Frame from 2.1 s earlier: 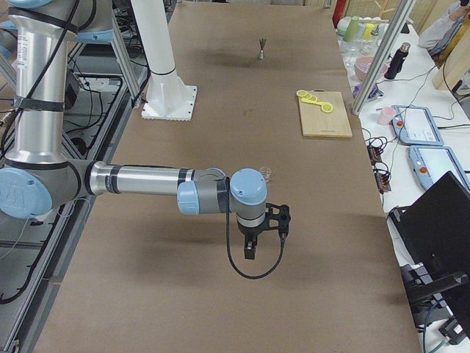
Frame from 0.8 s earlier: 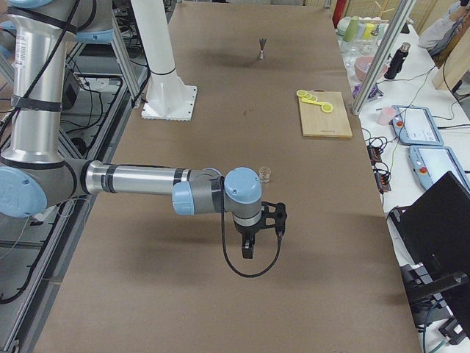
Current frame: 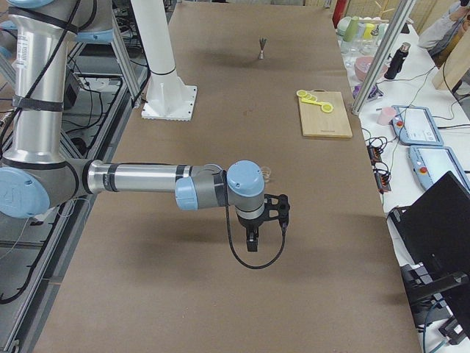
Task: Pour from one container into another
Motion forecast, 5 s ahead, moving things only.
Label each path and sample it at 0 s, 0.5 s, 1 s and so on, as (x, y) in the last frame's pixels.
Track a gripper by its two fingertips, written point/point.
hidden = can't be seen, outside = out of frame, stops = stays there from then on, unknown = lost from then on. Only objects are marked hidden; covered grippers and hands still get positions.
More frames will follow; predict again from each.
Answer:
robot's left gripper: outside outside outside outside outside/(266, 4) (266, 5)/(272, 10) (260, 21)/(265, 28) (249, 29)/(254, 36) (236, 34)/(241, 42) (236, 34)/(240, 42) (245, 34)/(248, 43)
robot's right gripper: (255, 220)/(254, 246) (259, 211)/(261, 237) (265, 197)/(272, 220) (263, 183)/(273, 204) (265, 183)/(279, 201) (263, 191)/(281, 206) (259, 190)/(277, 205) (258, 187)/(276, 202) (261, 186)/(279, 201) (268, 186)/(286, 201) (270, 185)/(288, 197)

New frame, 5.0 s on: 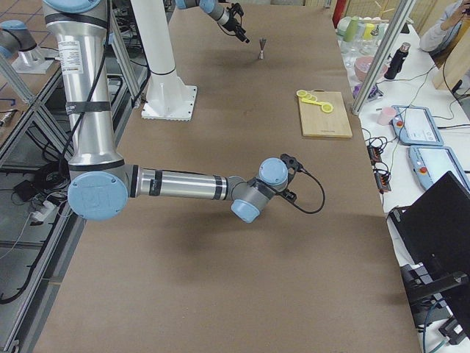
robot's left gripper: (245, 34)/(248, 43) (244, 42)/(247, 50) (239, 48)/(243, 55) (239, 46)/(243, 54) (243, 45)/(246, 52) (245, 45)/(248, 53) (249, 42)/(251, 50) (251, 42)/(254, 50) (255, 44)/(259, 52) (258, 46)/(262, 53) (258, 47)/(262, 54)
robot's right gripper: (270, 185)/(288, 198) (268, 178)/(286, 188) (254, 179)/(272, 188) (252, 180)/(269, 191) (255, 178)/(271, 191) (253, 178)/(269, 190) (250, 182)/(267, 193) (248, 182)/(266, 191) (250, 180)/(269, 187) stops

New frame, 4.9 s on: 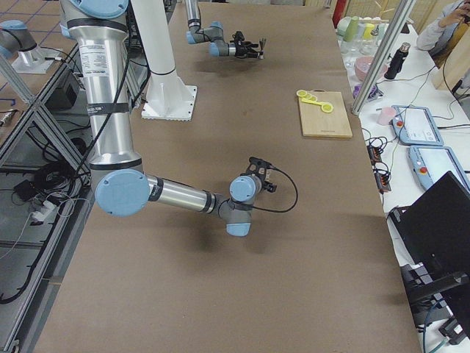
robot's left gripper: (258, 47)/(262, 54) (258, 46)/(263, 53) (259, 46)/(263, 52) (261, 45)/(265, 51) (262, 45)/(265, 51) (262, 46)/(265, 51) (264, 49)/(265, 51) (264, 49)/(265, 51) (266, 47)/(266, 49) (268, 48)/(268, 50) (268, 52)/(268, 54)

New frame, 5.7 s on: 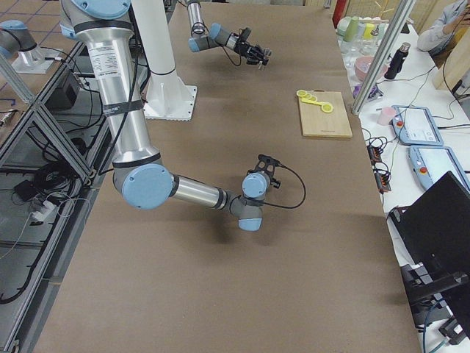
steel jigger: (264, 58) (264, 66) (261, 71) (258, 75) (258, 77) (259, 77) (258, 79) (250, 82) (242, 85) stops
robot's left gripper: (268, 62)/(266, 65) (267, 71)/(265, 73) (266, 76)/(264, 78) (261, 81)/(258, 82) (260, 84)/(256, 85) (262, 83)/(259, 84) (262, 84)/(259, 86) (257, 88)/(254, 90) (245, 93)/(241, 94) (243, 90)/(239, 91) (248, 89)/(244, 90)
robot's right gripper: (259, 174)/(274, 180) (259, 174)/(273, 180) (259, 174)/(272, 179) (259, 174)/(271, 179) (260, 174)/(270, 178) (260, 172)/(270, 176) (262, 165)/(272, 169) (270, 149)/(279, 152) (276, 126)/(285, 129) (274, 105)/(284, 109) (264, 92)/(274, 96)

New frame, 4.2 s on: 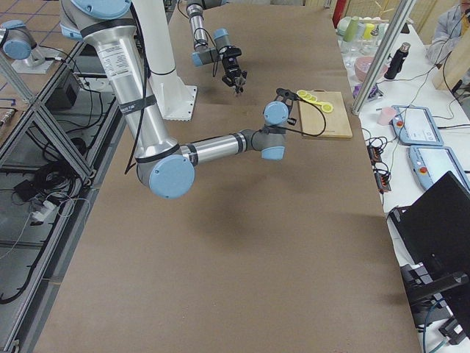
robot's left gripper: (242, 92)/(239, 93) (245, 89)/(241, 90) (248, 89)/(245, 90) (249, 89)/(245, 90) (250, 89)/(247, 90) stops
robot's right gripper: (276, 118)/(286, 121) (272, 100)/(281, 104) (262, 89)/(272, 92) (255, 83)/(266, 86) (249, 84)/(259, 86) (245, 87)/(255, 88) (243, 89)/(253, 90) (242, 91)/(252, 91) (242, 89)/(252, 89) (244, 86)/(254, 86) (245, 84)/(255, 84)

